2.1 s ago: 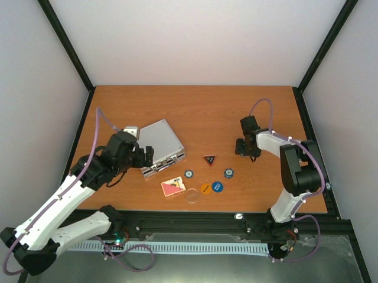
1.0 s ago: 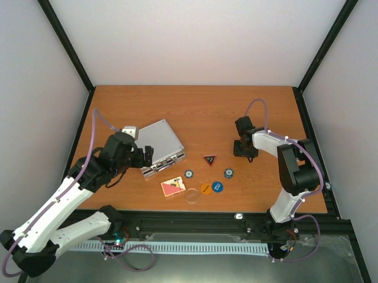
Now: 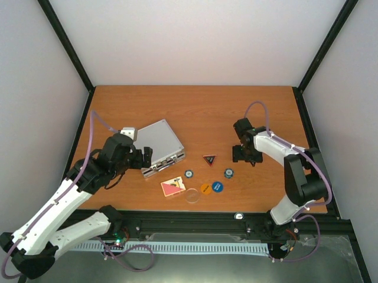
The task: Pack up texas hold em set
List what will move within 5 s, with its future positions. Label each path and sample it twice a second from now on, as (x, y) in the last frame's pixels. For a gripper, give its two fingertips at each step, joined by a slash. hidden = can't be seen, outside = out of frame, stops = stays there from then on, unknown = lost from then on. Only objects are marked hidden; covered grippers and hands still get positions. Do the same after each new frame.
blue-white poker chip stack: hidden hidden (248, 156) (249, 157) (250, 157) (249, 159) (259, 159) hidden hidden (256, 159) hidden
robot's right gripper: (238, 160)/(254, 160) (238, 157)/(254, 159) (241, 155)/(254, 157) (244, 156)/(254, 158) (245, 156)/(253, 157) (240, 157)/(248, 158) (231, 161)/(241, 162) (239, 157)/(260, 159) (243, 157)/(263, 161) (248, 157)/(263, 162) (254, 159)/(261, 162)

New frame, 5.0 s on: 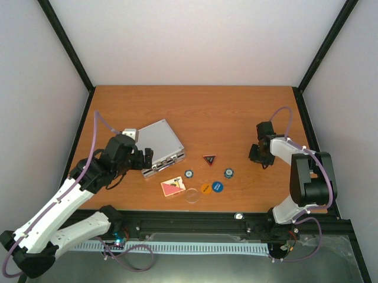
robot's right gripper: (254, 159)/(260, 161) (252, 162)/(256, 163) (245, 163)/(252, 165) (244, 162)/(255, 164) (245, 162)/(257, 164) (247, 161)/(255, 162) (245, 158)/(253, 160) (235, 160)/(242, 160) (227, 157)/(247, 160) (227, 150)/(248, 151) (221, 138)/(242, 136)

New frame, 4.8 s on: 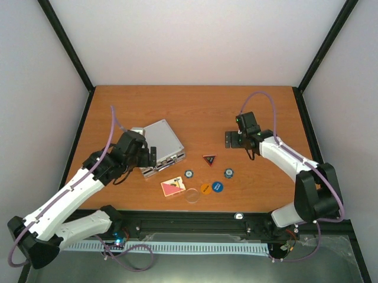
robot's left gripper: (132, 151)/(156, 152) (131, 149)/(155, 150) (129, 148)/(153, 149) (129, 148)/(154, 149) (128, 147)/(152, 148) (127, 147)/(151, 148) (124, 148)/(149, 149) stops
robot's right gripper: (227, 139)/(249, 139) (194, 145)/(214, 138) (189, 165)/(203, 158) (186, 176)/(198, 169) (184, 176)/(196, 170) (183, 177)/(194, 171) (187, 175)/(191, 172) (193, 174)/(196, 172) (188, 178)/(204, 169) (185, 175)/(199, 167) (188, 175)/(200, 167)

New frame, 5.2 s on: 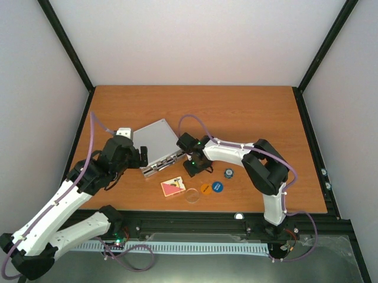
robot's right gripper: (190, 173)/(200, 167) (193, 171)/(200, 167) (198, 171)/(204, 168) (201, 171)/(212, 166) (199, 174)/(213, 167) (200, 172)/(209, 167) (201, 171)/(208, 167) (204, 172)/(211, 169) (209, 169)/(213, 167) (202, 174)/(217, 168) (205, 174)/(216, 169)

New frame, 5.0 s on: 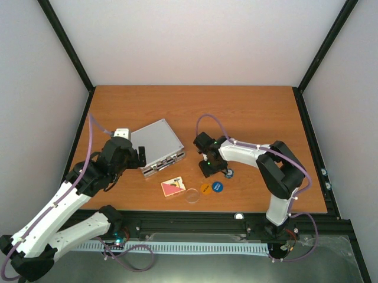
robot's right gripper: (206, 174)/(216, 169) (210, 171)/(211, 170) (202, 175)/(218, 168) (190, 175)/(206, 167) (184, 180)/(200, 171) (180, 181)/(194, 172) (185, 179)/(192, 175) (188, 178)/(192, 175) (183, 181)/(197, 173) (181, 184)/(194, 175) (185, 183)/(192, 178)

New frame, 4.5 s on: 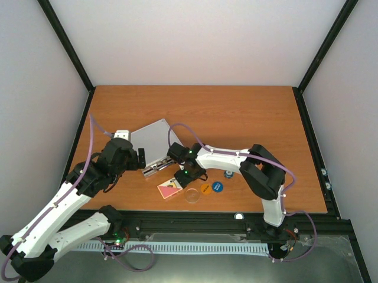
robot's right gripper: (181, 184)/(194, 175) (186, 183)/(191, 178) (185, 183)/(193, 177) (175, 186)/(188, 176) (175, 187)/(188, 176) (180, 184)/(193, 174) (179, 186)/(192, 177) (184, 183)/(190, 178) (184, 182)/(190, 178) (192, 176)/(196, 173) (185, 181)/(202, 170)

